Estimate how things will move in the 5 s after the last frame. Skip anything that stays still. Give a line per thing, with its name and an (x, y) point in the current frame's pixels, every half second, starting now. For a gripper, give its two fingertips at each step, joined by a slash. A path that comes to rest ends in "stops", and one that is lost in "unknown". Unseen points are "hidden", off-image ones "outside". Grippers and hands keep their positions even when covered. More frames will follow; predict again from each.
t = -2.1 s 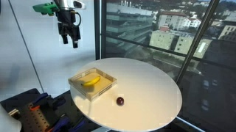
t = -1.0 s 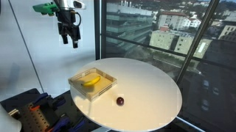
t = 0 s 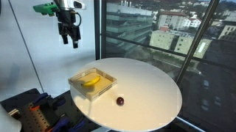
gripper: (75, 48)/(66, 45) (79, 48)/(70, 44) (85, 48)/(77, 44) (92, 50)/(84, 45) (96, 51)/(87, 46) (101, 52)/(91, 48) (105, 52)/(93, 48) (110, 53)/(97, 50) (115, 57)/(101, 54) (119, 63)/(105, 60) (122, 69)/(109, 66)

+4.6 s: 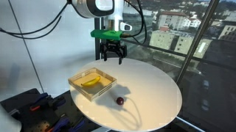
gripper: (119, 64)/(106, 61) (122, 70)/(109, 66) (124, 72)/(112, 68) (124, 72)/(112, 68) (124, 72)/(111, 68) (124, 72)/(112, 68) (126, 75)/(113, 71) (127, 79)/(115, 74) (126, 83)/(115, 78) (127, 86)/(115, 81) (128, 88)/(117, 83)

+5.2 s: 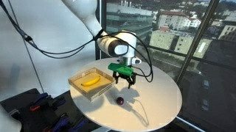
gripper: (129, 88)/(117, 84) (129, 90)/(117, 85) (128, 93)/(117, 89) (127, 98)/(116, 93) (127, 100)/(116, 95) (126, 101)/(116, 96) (126, 103)/(116, 98) (128, 104)/(117, 98) (126, 104)/(120, 100) (126, 104)/(120, 100) (128, 102)/(121, 99)

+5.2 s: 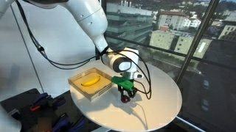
dark purple plum: (125, 99) (126, 96) (126, 93) (126, 88) (126, 84) (122, 80) (118, 76) (113, 73) (109, 69) (106, 68) (104, 67)
gripper: (129, 101)/(122, 97) (130, 98)/(123, 94) (130, 95)/(123, 91) (131, 91)/(124, 87) (131, 85)/(124, 82) (127, 81)/(120, 78) (122, 78)/(115, 74) (117, 74)/(111, 71) (113, 71)/(107, 69) (110, 70)/(104, 68) (108, 69)/(102, 67)

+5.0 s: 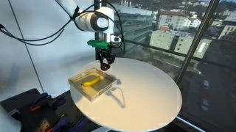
dark purple plum: (104, 67) (103, 67) (103, 67) (102, 67) (101, 67) (101, 67) (101, 66) (101, 65) (100, 64) (99, 63) (98, 64)
gripper: (108, 69)/(102, 67) (107, 69)/(102, 66) (106, 69)/(102, 66) (106, 68)/(101, 66) (105, 68)/(100, 66) (105, 68)/(100, 66) (105, 68)/(100, 66) (105, 67)/(101, 64) (104, 65)/(100, 63) (102, 64)/(97, 61) (102, 66)/(97, 64)

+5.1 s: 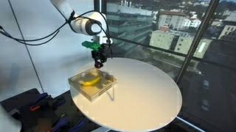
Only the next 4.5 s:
dark purple plum: (98, 65) (98, 68) (98, 70) (98, 72) (99, 74) (101, 76) (102, 81) (105, 84) (107, 83) (107, 83)
gripper: (102, 67)/(97, 65) (101, 69)/(96, 67) (101, 71)/(96, 69) (102, 73)/(97, 71) (102, 76)/(97, 73) (104, 78)/(99, 75) (105, 79)/(100, 76) (106, 79)/(98, 75) stops

